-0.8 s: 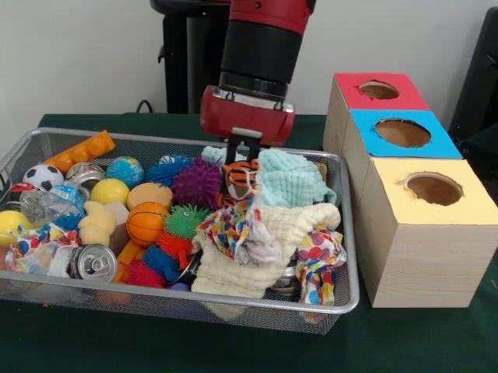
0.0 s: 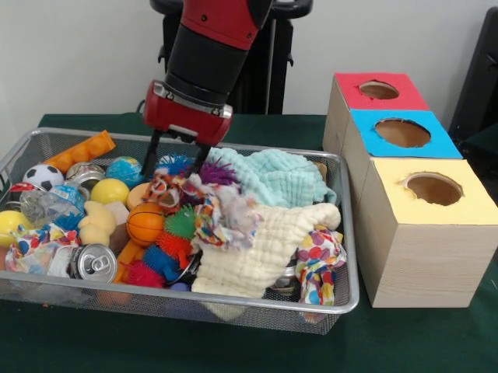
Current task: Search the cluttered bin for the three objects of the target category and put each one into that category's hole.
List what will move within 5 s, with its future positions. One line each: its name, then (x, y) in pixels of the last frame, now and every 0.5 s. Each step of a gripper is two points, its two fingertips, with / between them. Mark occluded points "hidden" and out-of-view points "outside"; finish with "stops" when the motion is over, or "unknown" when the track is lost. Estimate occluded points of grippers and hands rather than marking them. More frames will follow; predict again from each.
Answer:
small plush tiger: (165, 191) (156, 197) (153, 205) (162, 206) (184, 201) (219, 172) (254, 111) (293, 93) (337, 81) (353, 65) (356, 52)
crumpled polka-dot paper: (222, 215) (242, 272) (237, 274) stops
gripper: (175, 184)/(153, 178) (158, 190)/(127, 181) (151, 208)/(120, 200) (154, 209)/(148, 207) (170, 207)/(168, 207) (213, 169)/(212, 168) (242, 111)/(241, 111) (286, 94)/(285, 93) (332, 86)/(331, 86) (346, 69)/(345, 69) (345, 58)/(344, 58)

